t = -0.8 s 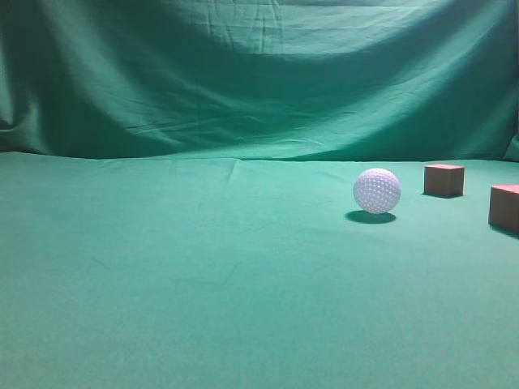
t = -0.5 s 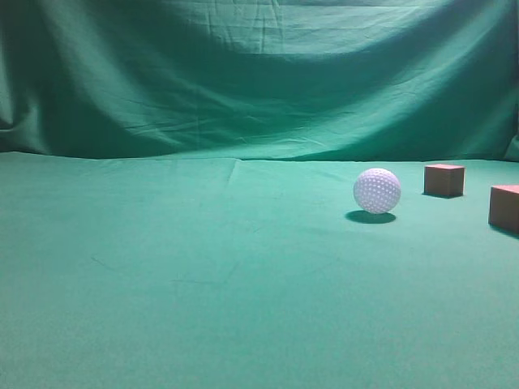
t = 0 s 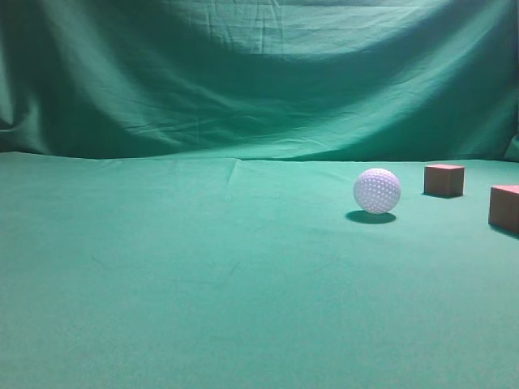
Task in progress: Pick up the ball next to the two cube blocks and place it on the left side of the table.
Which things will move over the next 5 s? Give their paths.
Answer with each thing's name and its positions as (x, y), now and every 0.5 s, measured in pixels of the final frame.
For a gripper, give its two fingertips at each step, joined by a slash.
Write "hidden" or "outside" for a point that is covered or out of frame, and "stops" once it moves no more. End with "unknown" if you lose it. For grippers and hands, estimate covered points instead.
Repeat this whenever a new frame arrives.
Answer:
white golf ball: (377, 190) (377, 190) (377, 190) (377, 190) (377, 190) (377, 190) (377, 190) (380, 188) (297, 114) (77, 75) (39, 136)
robot's right gripper: outside outside outside outside outside (442, 96)/(442, 96) (368, 172)/(407, 167) (361, 200)/(383, 196) (250, 90)/(274, 95) (21, 90)/(54, 93) outside/(9, 180)

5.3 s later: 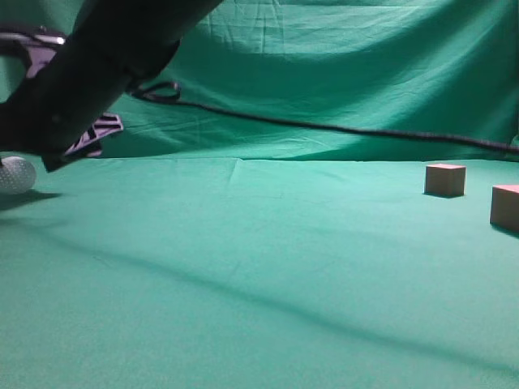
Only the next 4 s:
robot's right gripper: outside/(22, 161) outside outside outside stops

